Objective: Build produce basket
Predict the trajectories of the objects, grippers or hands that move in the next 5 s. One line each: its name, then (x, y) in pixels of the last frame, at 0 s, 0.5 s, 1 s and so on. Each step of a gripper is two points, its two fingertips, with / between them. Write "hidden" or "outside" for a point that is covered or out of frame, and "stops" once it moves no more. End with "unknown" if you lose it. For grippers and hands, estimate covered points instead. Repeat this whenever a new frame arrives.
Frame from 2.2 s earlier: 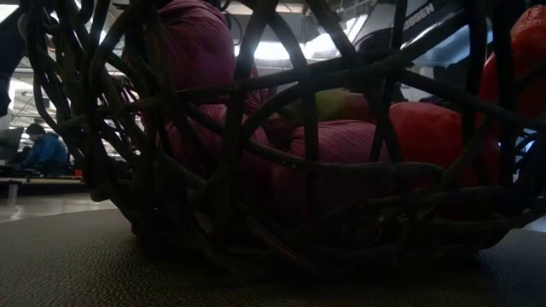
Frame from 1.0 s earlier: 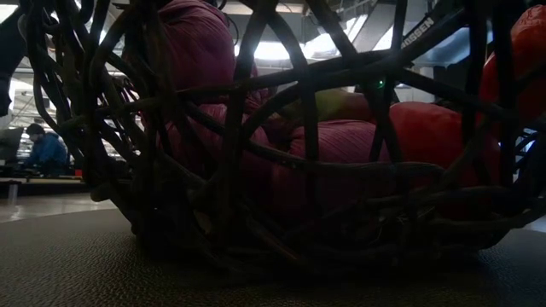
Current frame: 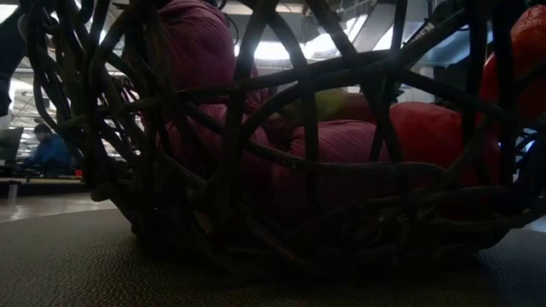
yellow bell pepper: hidden hidden hidden hidden hidden (337, 10) (397, 44) (430, 77) (434, 88) (438, 99) (438, 99)
right gripper: outside outside outside outside outside outside outside (418, 31)/(456, 35) (405, 27)/(467, 32) (392, 24)/(478, 30) outside

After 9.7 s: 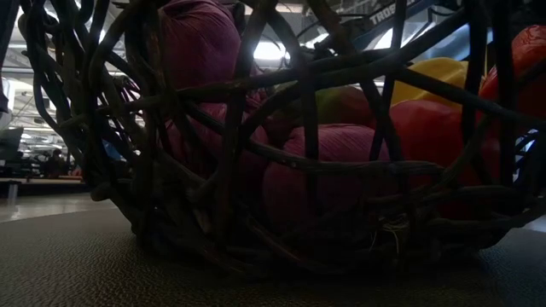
yellow bell pepper: (438, 99) (438, 99) (438, 99) (437, 99) (433, 100) (430, 101) (427, 101) (415, 102) (407, 104) (400, 109) (398, 111)

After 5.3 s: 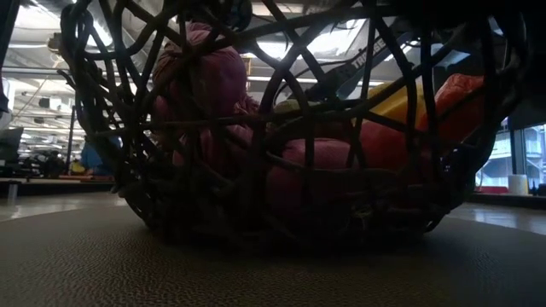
yellow lemon: hidden hidden (318, 106) (314, 76) (311, 94) (311, 102) (310, 100) hidden hidden hidden hidden
right gripper: outside (307, 128)/(328, 128) (311, 104)/(333, 104) (318, 65)/(338, 72) (325, 88)/(318, 84) (329, 99)/(312, 90) (330, 99)/(311, 90) (325, 109)/(309, 98) (330, 105)/(311, 87) (333, 83)/(322, 58) (324, 83)/(350, 60)

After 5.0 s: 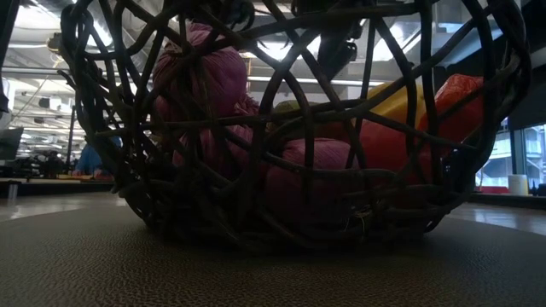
left gripper: outside outside outside outside outside outside outside outside (135, 60)/(160, 53) (131, 31)/(156, 26) outside
right gripper: (324, 83)/(350, 60) (312, 90)/(333, 90) (315, 94)/(331, 96) stops

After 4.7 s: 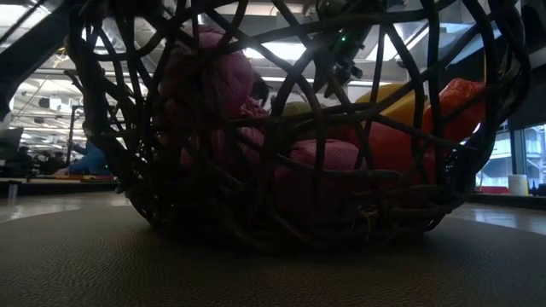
dark woven basket: (299, 120) (299, 120) (299, 120) (299, 120) (299, 120) (297, 120) (283, 118) (270, 116) (261, 117) (250, 117) (245, 119)
yellow bell pepper: (393, 113) (393, 113) (393, 113) (393, 113) (393, 113) (392, 113) (378, 115) (367, 117) (355, 120) (339, 124) (331, 127)
round leather placemat: (273, 256) (273, 256) (273, 256) (273, 256) (273, 256) (273, 256) (269, 255) (263, 253) (254, 250) (241, 247) (235, 245)
right gripper: (314, 94)/(328, 96) (316, 94)/(328, 96) (315, 95)/(328, 96) (313, 94)/(327, 96) (315, 102)/(330, 104) (306, 120)/(324, 120) (303, 134)/(320, 134) (305, 139)/(322, 139) (304, 140)/(321, 140) stops

